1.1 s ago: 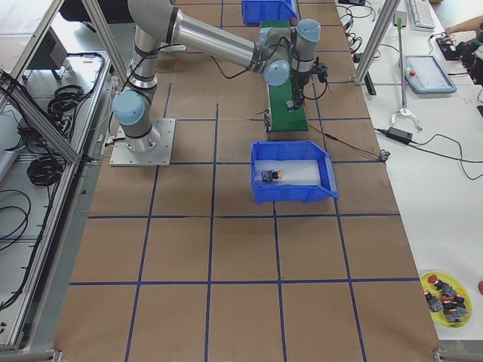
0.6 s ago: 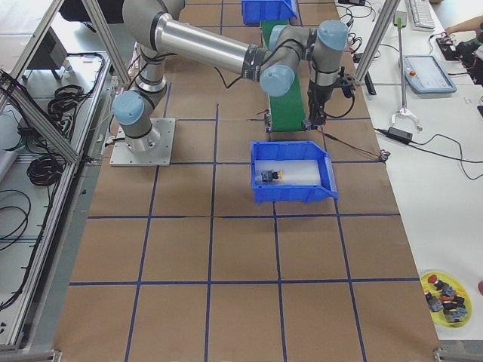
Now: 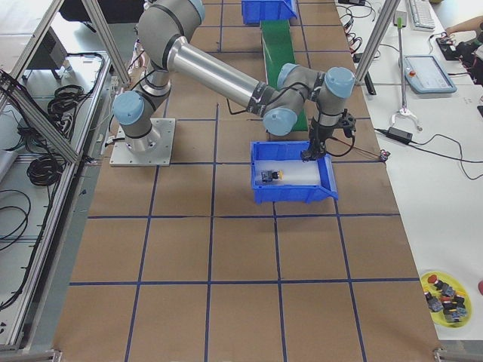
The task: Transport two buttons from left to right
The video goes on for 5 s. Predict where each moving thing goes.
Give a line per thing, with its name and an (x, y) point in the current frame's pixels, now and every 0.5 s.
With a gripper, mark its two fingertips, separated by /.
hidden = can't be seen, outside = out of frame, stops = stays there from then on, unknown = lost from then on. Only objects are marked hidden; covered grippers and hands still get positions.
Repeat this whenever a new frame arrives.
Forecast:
red-capped push button: (311, 155) (306, 162) (301, 170) (300, 173) stops
robot's right gripper: (310, 157)/(311, 166) (303, 163)/(304, 171) (300, 167)/(301, 175) (299, 171)/(300, 180) (301, 164)/(303, 183) (308, 145)/(311, 164) (303, 92)/(305, 111) (276, 53)/(275, 70) (258, 42)/(257, 57) stops

